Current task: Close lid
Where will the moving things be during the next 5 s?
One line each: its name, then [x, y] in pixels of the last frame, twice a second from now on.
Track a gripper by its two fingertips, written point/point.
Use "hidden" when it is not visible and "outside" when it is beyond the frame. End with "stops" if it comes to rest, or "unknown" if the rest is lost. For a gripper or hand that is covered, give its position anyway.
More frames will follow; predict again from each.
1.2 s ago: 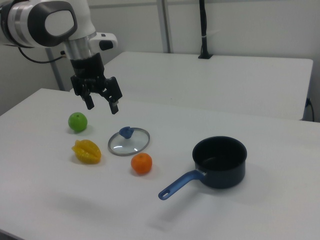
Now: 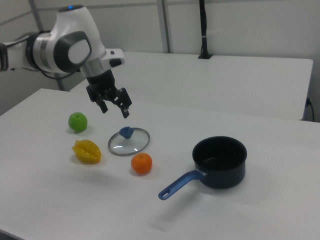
glass lid with blue knob: [129, 141] [129, 141] [129, 141] [129, 141] [129, 140] [129, 139] [149, 130] [173, 124] [193, 136] [213, 149] [218, 150]
gripper: [127, 116]/[107, 112] [130, 126]/[113, 121] [133, 134]/[117, 128] [134, 135]/[118, 129] [135, 137]/[120, 131] [133, 135]/[122, 131] [140, 123]/[129, 118] [181, 117]/[170, 111] [211, 137]/[198, 129] [220, 145]/[208, 135] [225, 145]/[213, 135]

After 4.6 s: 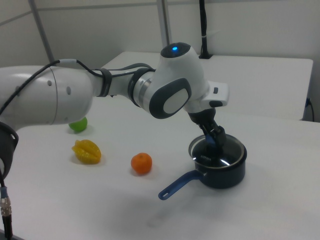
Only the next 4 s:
gripper: [221, 146]/[209, 135] [225, 145]/[213, 135] [225, 144]/[214, 134] [224, 147]/[212, 137] [224, 148]/[212, 137] [226, 146]/[209, 131] [201, 117]/[182, 109] [139, 99]/[120, 96] [110, 97]/[90, 94]

